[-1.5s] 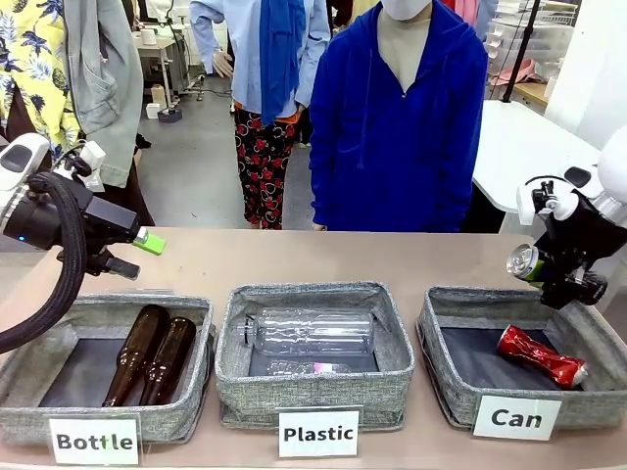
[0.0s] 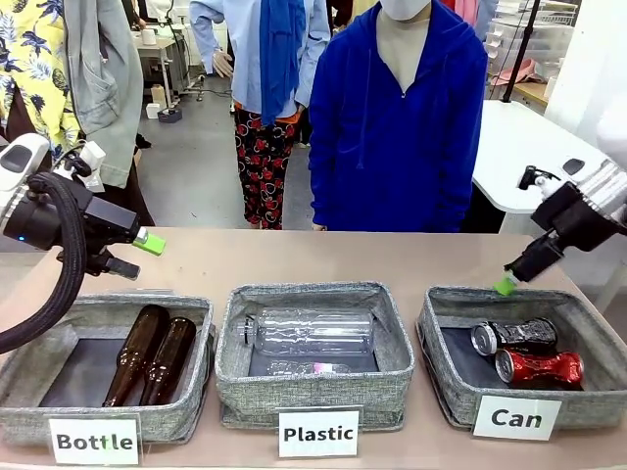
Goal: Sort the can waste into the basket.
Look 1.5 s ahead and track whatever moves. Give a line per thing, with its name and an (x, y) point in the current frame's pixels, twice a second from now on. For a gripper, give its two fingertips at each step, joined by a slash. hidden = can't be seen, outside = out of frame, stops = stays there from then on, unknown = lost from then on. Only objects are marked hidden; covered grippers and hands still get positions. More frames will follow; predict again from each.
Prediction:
robot's right gripper: (508, 276)/(496, 287) (486, 268)/(468, 237) (457, 246)/(441, 201) (465, 253)/(448, 210)

